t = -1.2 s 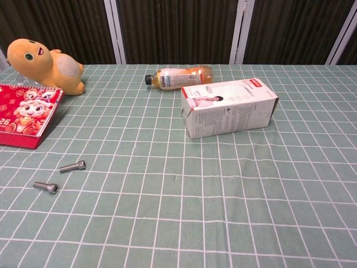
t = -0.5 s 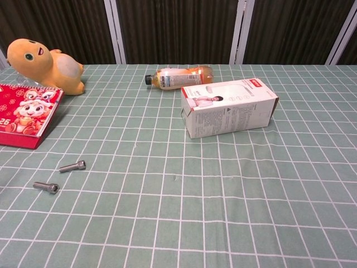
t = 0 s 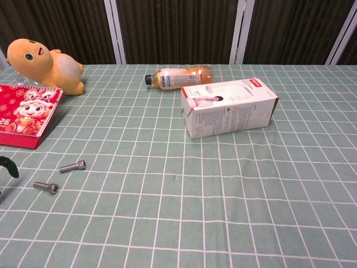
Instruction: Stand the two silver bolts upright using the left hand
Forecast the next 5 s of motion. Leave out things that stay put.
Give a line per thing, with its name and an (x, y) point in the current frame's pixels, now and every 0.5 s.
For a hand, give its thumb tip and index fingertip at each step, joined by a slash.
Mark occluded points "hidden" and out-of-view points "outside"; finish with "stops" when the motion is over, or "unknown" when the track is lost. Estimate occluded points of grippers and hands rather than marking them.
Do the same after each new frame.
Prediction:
left robot hand: (0, 193)/(17, 176) (24, 191)/(36, 179) (34, 190)/(42, 181) (35, 187)/(42, 180) (32, 183)/(40, 177) (33, 185)/(41, 178) (33, 179)/(46, 166) (35, 157)/(48, 141) (48, 152)/(59, 137) (68, 161)/(76, 149) (72, 166)/(80, 157)

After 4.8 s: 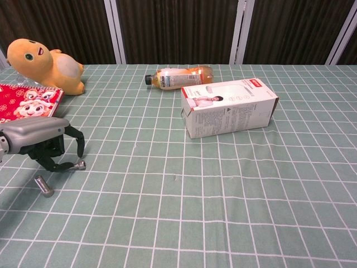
left robot hand: (73, 165)/(80, 156) (71, 168)/(80, 157) (70, 171)/(76, 160) (64, 171)/(68, 162) (63, 171)/(67, 162) (64, 170)/(68, 162) (62, 167)/(63, 160) (62, 162)/(63, 155) (62, 161)/(63, 154) (64, 162)/(65, 155) (68, 162)/(70, 154)

